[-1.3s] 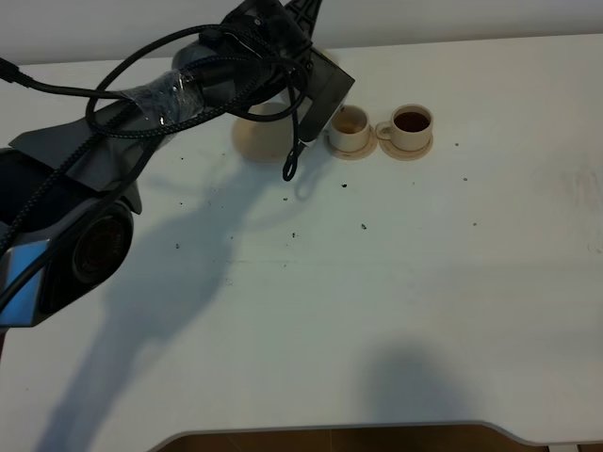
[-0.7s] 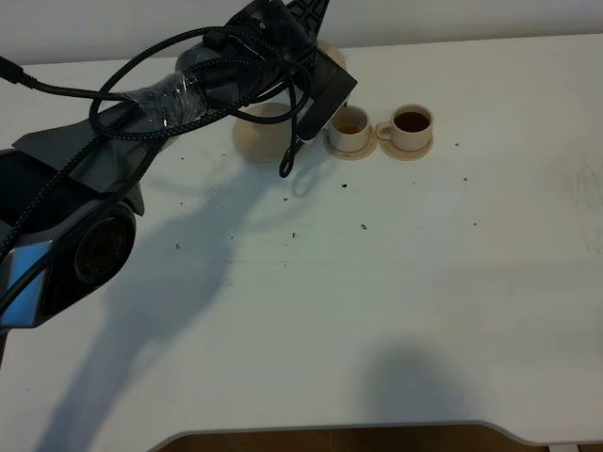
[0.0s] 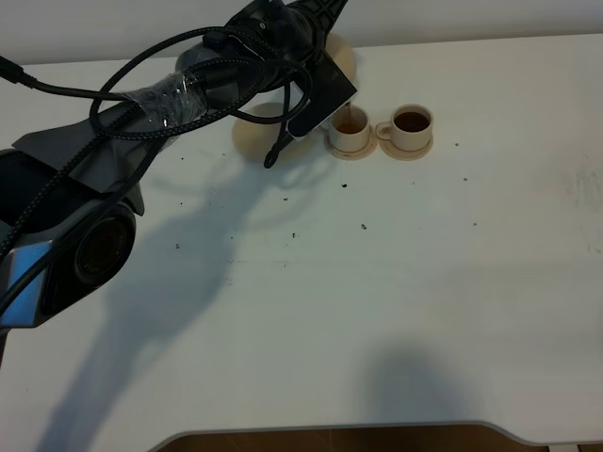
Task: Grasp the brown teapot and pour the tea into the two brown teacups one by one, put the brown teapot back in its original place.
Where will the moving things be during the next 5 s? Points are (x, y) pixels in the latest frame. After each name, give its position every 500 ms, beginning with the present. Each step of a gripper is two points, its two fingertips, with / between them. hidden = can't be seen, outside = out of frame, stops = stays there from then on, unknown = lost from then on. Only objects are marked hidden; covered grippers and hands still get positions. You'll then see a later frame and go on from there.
brown teapot: (324, 67) (326, 66) (329, 64) (331, 63) (334, 61) (336, 60) (337, 60) (335, 63) (333, 65) (329, 70) (319, 85)
black robot gripper: (295, 51)/(304, 59) (298, 47)/(307, 56) (302, 44)/(310, 53) (305, 41)/(313, 50) (308, 39)/(316, 48) (310, 37)/(318, 46) (313, 36)/(320, 45) (308, 41)/(317, 50) (304, 46)/(313, 55) (298, 56)/(307, 65) (284, 84)/(295, 91)

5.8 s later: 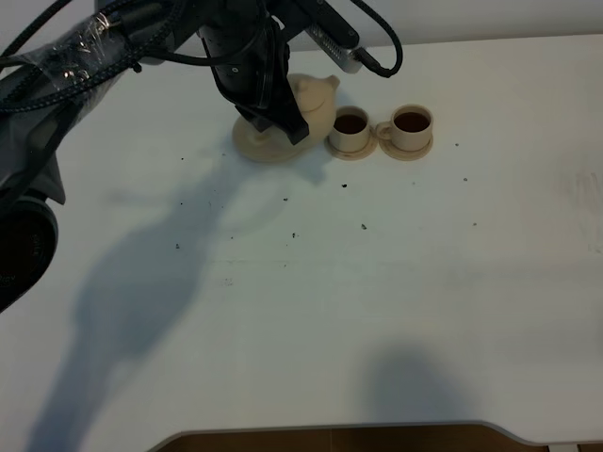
brown teapot: (303, 109) (308, 152) (253, 95) (264, 108) (269, 115) stops
black robot gripper: (261, 130)/(274, 133) (266, 172)/(279, 175) (215, 121)/(227, 124) (233, 134)/(245, 138) (241, 142)/(253, 145) (244, 145)/(257, 148) (202, 186)/(228, 194) (159, 226)/(200, 238) outside outside outside

